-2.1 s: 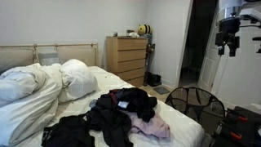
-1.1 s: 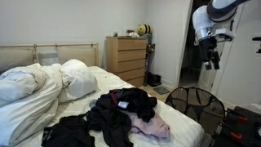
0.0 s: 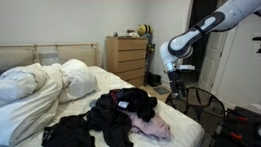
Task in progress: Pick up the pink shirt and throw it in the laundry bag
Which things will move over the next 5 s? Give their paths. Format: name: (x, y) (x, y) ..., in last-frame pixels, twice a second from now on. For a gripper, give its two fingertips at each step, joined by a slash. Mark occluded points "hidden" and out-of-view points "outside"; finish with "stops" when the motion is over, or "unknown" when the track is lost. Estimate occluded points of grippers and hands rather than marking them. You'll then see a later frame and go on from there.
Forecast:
pink shirt: (148, 124) (148, 124) (148, 124) (148, 124) (148, 124) (148, 124) (148, 124) (148, 124) (147, 113) (146, 98) (144, 83)
gripper: (184, 97)/(179, 100) (174, 106)/(169, 111) (172, 114)/(167, 121) (172, 119)/(170, 128) (168, 125)/(168, 135) (163, 125)/(164, 136) (162, 126)/(164, 136) (162, 128)/(163, 132) (162, 118)/(162, 119) (160, 93)/(160, 94) (158, 64)/(157, 64)

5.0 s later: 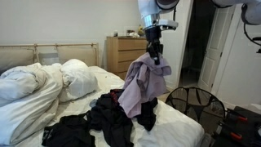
pink shirt: (144, 83) (149, 65) (156, 47) (176, 46) (195, 51) (203, 56) (206, 57) (209, 59) (204, 66) (195, 89) hidden
gripper: (158, 64)/(157, 64) (157, 43)/(154, 42) (164, 30)/(161, 30) (183, 27)/(180, 27) (201, 35)/(198, 35) (208, 41)/(206, 41) (213, 44)/(210, 43) (213, 46)/(210, 46) (210, 50)/(208, 49) (210, 50)/(202, 49) (209, 50)/(196, 48)

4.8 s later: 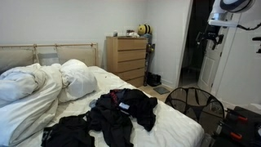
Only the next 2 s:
gripper: (212, 50)/(199, 48) (203, 54)/(190, 53) (192, 62)/(182, 63) (188, 66)/(178, 68) (188, 66)/(178, 68)

